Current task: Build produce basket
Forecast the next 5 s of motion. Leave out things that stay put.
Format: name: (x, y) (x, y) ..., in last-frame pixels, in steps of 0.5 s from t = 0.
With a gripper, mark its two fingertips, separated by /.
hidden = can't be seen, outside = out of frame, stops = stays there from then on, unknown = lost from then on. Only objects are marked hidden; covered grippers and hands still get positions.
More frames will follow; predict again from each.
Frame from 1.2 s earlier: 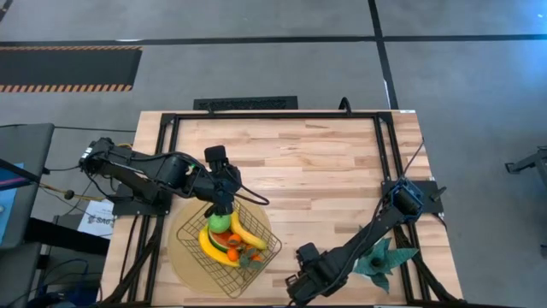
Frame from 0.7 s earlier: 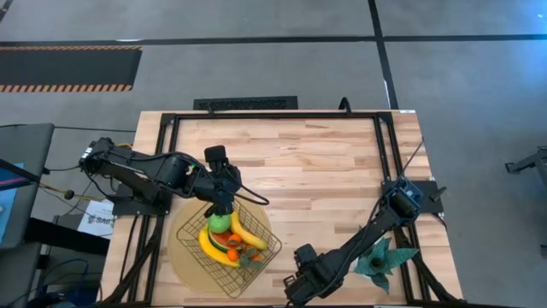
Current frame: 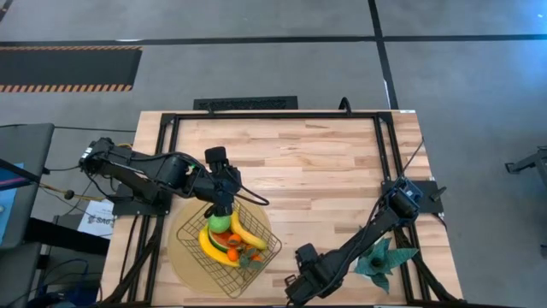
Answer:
red pomegranate: hidden hidden hidden hidden (255, 225) (251, 242) (251, 248) (255, 249) (258, 249) stops
robot's left gripper: (237, 171)/(239, 188) (237, 171)/(239, 188) (238, 171)/(241, 187) (238, 170)/(241, 187) (237, 168)/(241, 184) (234, 169)/(237, 186) (232, 171)/(234, 187) (231, 171)/(234, 187) (212, 163)/(216, 177) (189, 169)/(189, 169) (204, 172)/(204, 172)
robot's right gripper: (311, 276)/(314, 275) (312, 274)/(313, 274) (316, 259)/(316, 259) (295, 217)/(295, 217) (258, 219)/(258, 219) (254, 241)/(254, 241) (254, 244)/(254, 244) (254, 247)/(256, 241) (280, 207)/(283, 203) (343, 150)/(344, 150) (317, 181)/(317, 181)

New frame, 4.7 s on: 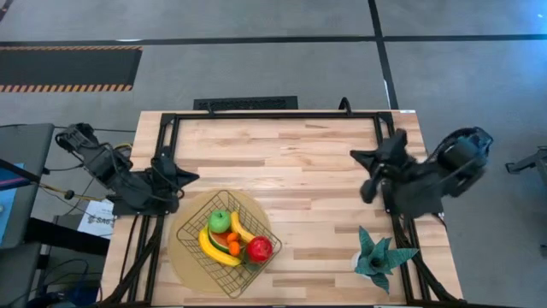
robot's left gripper: (198, 176)/(198, 176) (206, 172)/(206, 172) (207, 174)/(207, 174) (216, 174)/(216, 174) (216, 165)/(216, 165) stops
robot's right gripper: (351, 151)/(352, 151) (309, 170)/(309, 170) (342, 148)/(342, 148) (345, 149)/(345, 149) (359, 155)/(359, 155) (348, 168)/(348, 168) (347, 162)/(347, 162) stops

